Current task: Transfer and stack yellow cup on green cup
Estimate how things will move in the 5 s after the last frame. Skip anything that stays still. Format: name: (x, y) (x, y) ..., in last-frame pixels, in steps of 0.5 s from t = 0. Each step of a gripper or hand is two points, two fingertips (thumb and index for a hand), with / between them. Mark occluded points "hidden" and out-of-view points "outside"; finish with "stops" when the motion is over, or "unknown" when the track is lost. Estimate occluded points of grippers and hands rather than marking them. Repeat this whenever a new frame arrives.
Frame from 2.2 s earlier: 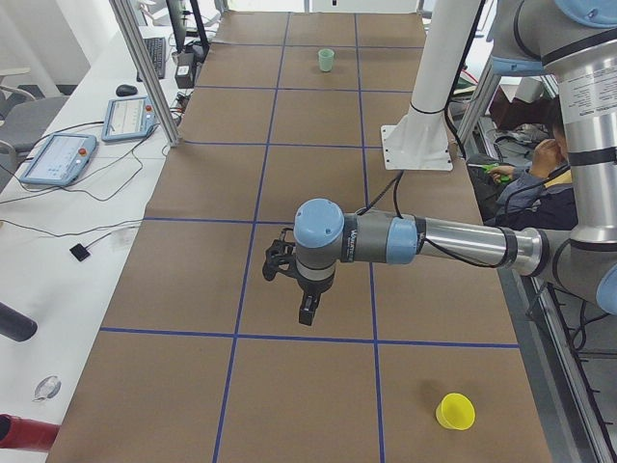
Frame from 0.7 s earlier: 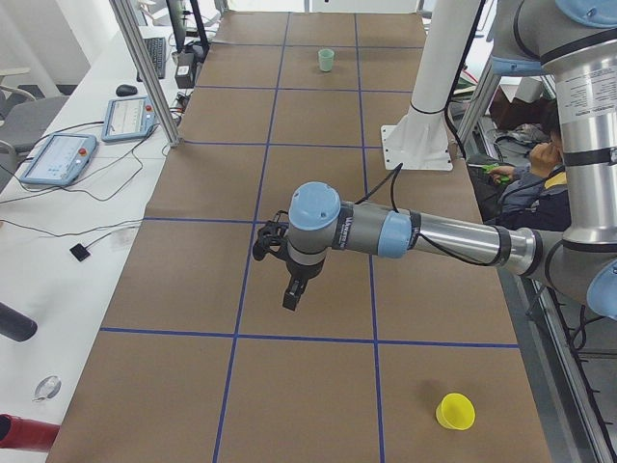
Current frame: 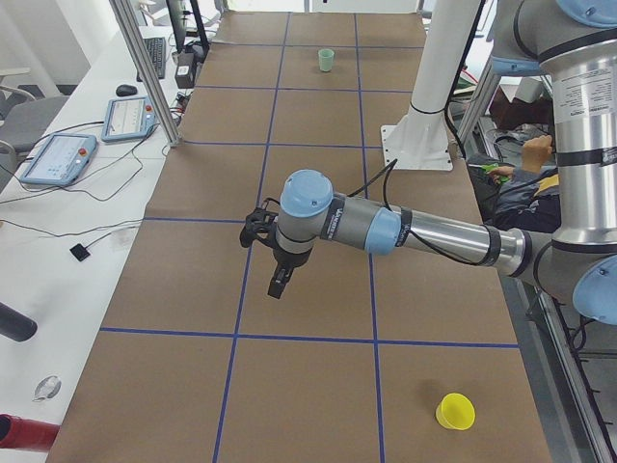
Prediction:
hand on the left: (550, 145)/(550, 137) (514, 166)/(512, 159) (501, 174)/(498, 167) (502, 174)/(498, 168) (502, 175)/(498, 168) (502, 175)/(498, 169) (502, 176)/(498, 168) (501, 176)/(496, 168) (498, 176)/(494, 169) (496, 176)/(491, 170) outside
robot's left gripper: (277, 293)/(292, 263) (280, 291)/(288, 259) (279, 316)/(274, 283) (279, 335)/(263, 307) (303, 352)/(275, 334) (358, 376)/(319, 372) (410, 372)/(371, 384) (439, 367)/(407, 388) (446, 370)/(417, 392) (451, 384)/(423, 407) (457, 385)/(434, 411)
robot's right gripper: (325, 6)/outside (328, 9)/(327, 1) (331, 11)/(330, 3) (334, 15)/(334, 10) stops

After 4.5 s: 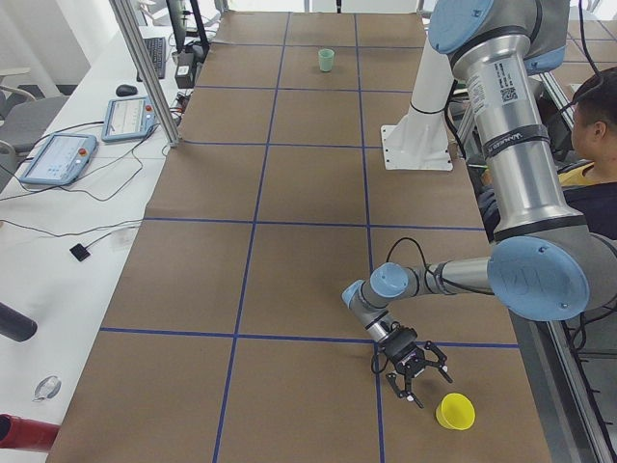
yellow cup: (455, 412) (456, 413) (457, 414) (458, 416) (459, 420) (462, 426) (472, 435) (469, 448) (439, 460) (377, 446) (294, 375)
robot's left gripper: (451, 384)/(424, 407) (458, 385)/(435, 411) (461, 384)/(442, 412) (466, 399)/(447, 428) (472, 415)/(453, 445) (473, 423)/(458, 447) (478, 428)/(462, 451) (503, 453)/outside outside outside (284, 412)/(262, 394)

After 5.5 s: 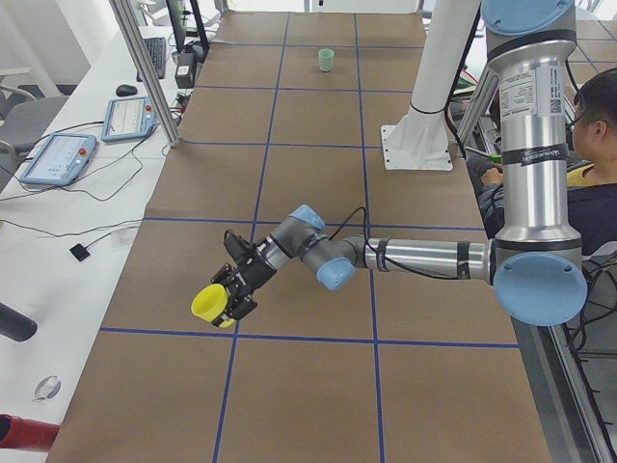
yellow cup: (212, 305) (204, 214) (230, 172) (259, 136) (279, 115) (287, 115) (296, 115) (298, 113) stops
hand on the left: (502, 176)/(496, 170) outside outside outside (562, 146)/(565, 128) (561, 146)/(564, 128) stops
robot's left gripper: (214, 326)/(205, 307) (199, 233)/(202, 214) (215, 161)/(227, 150) (249, 123)/(266, 117) (273, 118)/(290, 112) (284, 118)/(300, 113) (288, 118)/(304, 113) (290, 115)/(306, 110) stops
robot's right gripper: (321, 9)/(319, 3) (311, 5)/outside (299, 5)/outside (283, 24)/(278, 19) (276, 49)/(273, 47) (282, 69)/(280, 67) (291, 84)/(289, 80) (293, 100)/(290, 93) (296, 105)/(290, 98) (301, 104)/(294, 97) (304, 108)/(298, 101)

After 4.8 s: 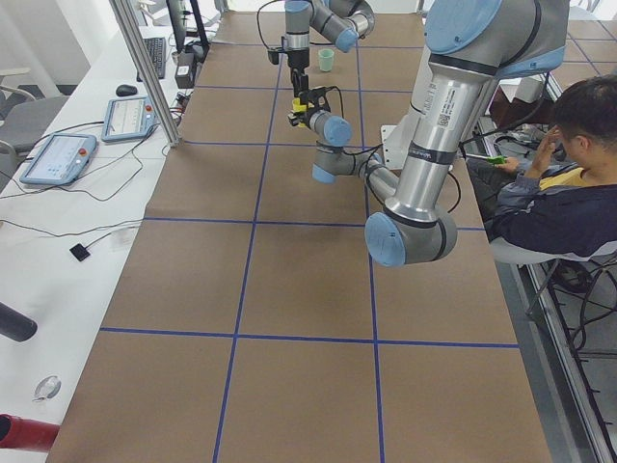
yellow cup: (301, 111) (301, 108) (301, 108) (302, 108) (302, 108) (303, 108) (301, 105) (292, 94) (283, 82) (277, 64) (271, 47)
hand on the left: (558, 148)/(560, 130) (561, 148)/(562, 133) (561, 150)/(560, 136) (560, 152)/(558, 140) (560, 153)/(557, 141) (559, 153)/(556, 142) (552, 155)/(548, 144) (523, 164)/(518, 156) (503, 172)/(497, 165) (502, 174)/(497, 168) (501, 177)/(497, 171)
robot's left gripper: (293, 113)/(310, 109) (294, 109)/(310, 104) (294, 108)/(310, 103) (294, 108)/(311, 103) (295, 108)/(312, 104) (296, 108)/(313, 104) (294, 109)/(316, 103) (294, 111)/(316, 104) (292, 114)/(314, 108) (271, 142)/(292, 134) (231, 205)/(250, 193)
robot's right gripper: (303, 106)/(297, 99) (305, 109)/(300, 104) (308, 110)/(303, 105) (308, 110)/(305, 106) (307, 110)/(305, 107) (306, 108)/(305, 108) (304, 107)/(304, 107) (298, 102)/(298, 102) (277, 78)/(277, 78) (267, 56)/(267, 55) (270, 47)/(270, 46)

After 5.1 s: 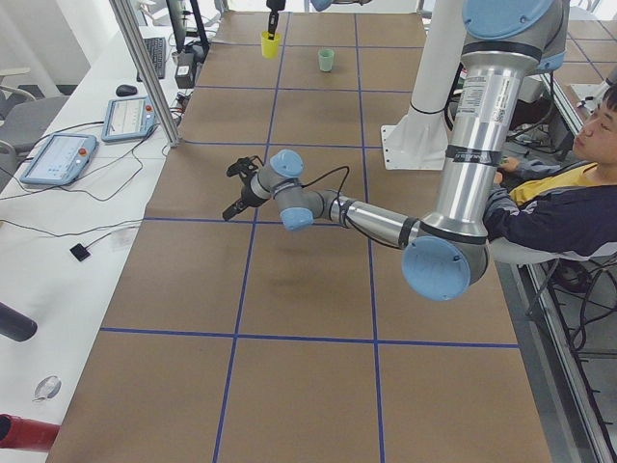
yellow cup: (270, 44) (278, 40) (287, 35) (300, 33) (314, 32) (327, 31) (325, 38) (325, 42) stops
hand on the right: (505, 160)/(499, 167) (504, 161)/(499, 167) (503, 161)/(498, 167) (507, 159)/(501, 165) (512, 157)/(506, 162) (517, 154)/(510, 160) stops
robot's left gripper: (226, 218)/(245, 205) (224, 280)/(238, 257) (227, 333)/(241, 304) (256, 350)/(271, 318) (268, 344)/(278, 309) (271, 345)/(279, 310) (282, 347)/(290, 311) stops
robot's right gripper: (271, 45)/(271, 45) (281, 38)/(281, 38) (289, 34)/(289, 34) (298, 31)/(297, 30) (315, 28)/(315, 28) (326, 30)/(325, 30) (323, 39)/(323, 39) (325, 44)/(325, 44) stops

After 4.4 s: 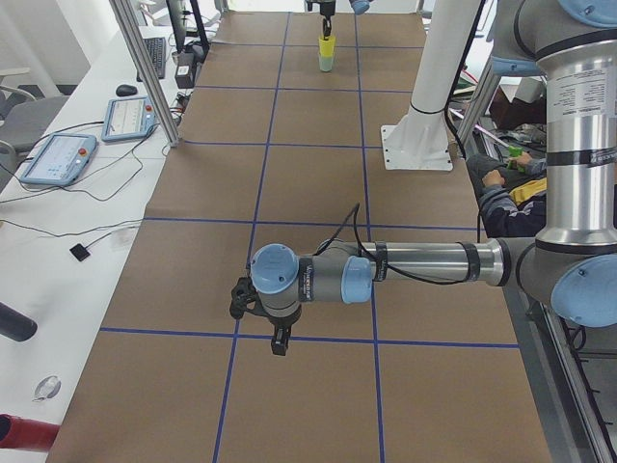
robot's right gripper: (326, 47)/(325, 47) (326, 47)/(326, 47) (326, 46)/(325, 46) (325, 47)/(324, 46) (323, 48)/(321, 43) (315, 38)/(313, 32) (309, 15)/(307, 6) (320, 8)/outside (322, 10)/(319, 1) stops

